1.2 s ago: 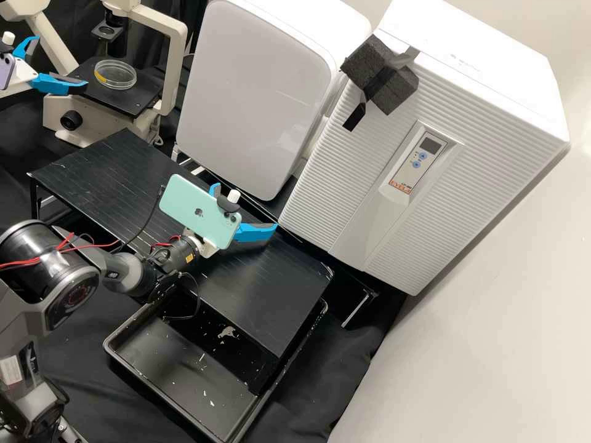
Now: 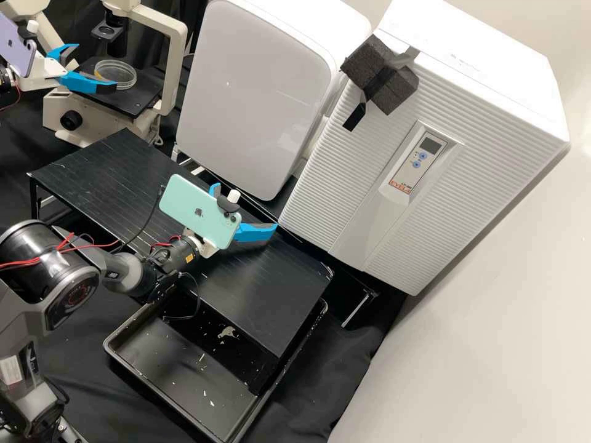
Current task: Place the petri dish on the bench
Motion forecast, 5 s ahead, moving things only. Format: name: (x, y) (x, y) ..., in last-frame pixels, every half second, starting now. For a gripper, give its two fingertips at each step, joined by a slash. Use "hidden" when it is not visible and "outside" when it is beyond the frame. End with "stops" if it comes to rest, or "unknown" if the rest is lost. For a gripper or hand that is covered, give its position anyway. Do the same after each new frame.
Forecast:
clear petri dish: (115, 74) (115, 74) (115, 74) (115, 74) (115, 73) (114, 71) (114, 72) (118, 89) (128, 117) (148, 159) (159, 178)
left gripper: (117, 84)/(78, 45) (122, 91)/(86, 52) (131, 94)/(92, 56) (134, 91)/(95, 54) (134, 87)/(96, 53) (130, 81)/(98, 53) (128, 82)/(100, 56) (129, 102)/(107, 70) (134, 131)/(123, 95) (145, 174)/(151, 135) (151, 194)/(167, 155)

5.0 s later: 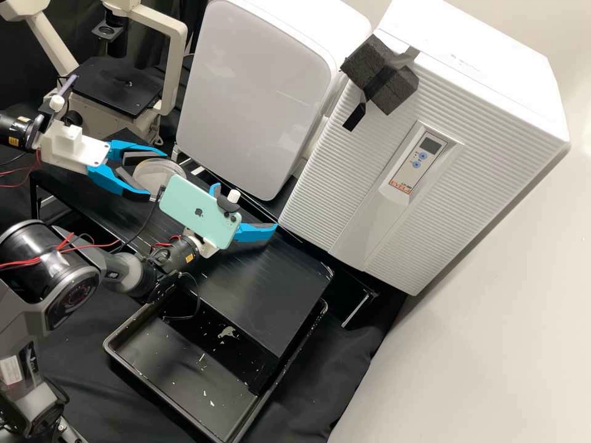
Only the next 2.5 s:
clear petri dish: (159, 178) (170, 188) (164, 191) (163, 189) (173, 202) (175, 207)
left gripper: (151, 194)/(167, 155) (163, 199)/(178, 165) (158, 201)/(173, 168) (159, 199)/(170, 166) (168, 214)/(179, 180) (170, 219)/(181, 183)

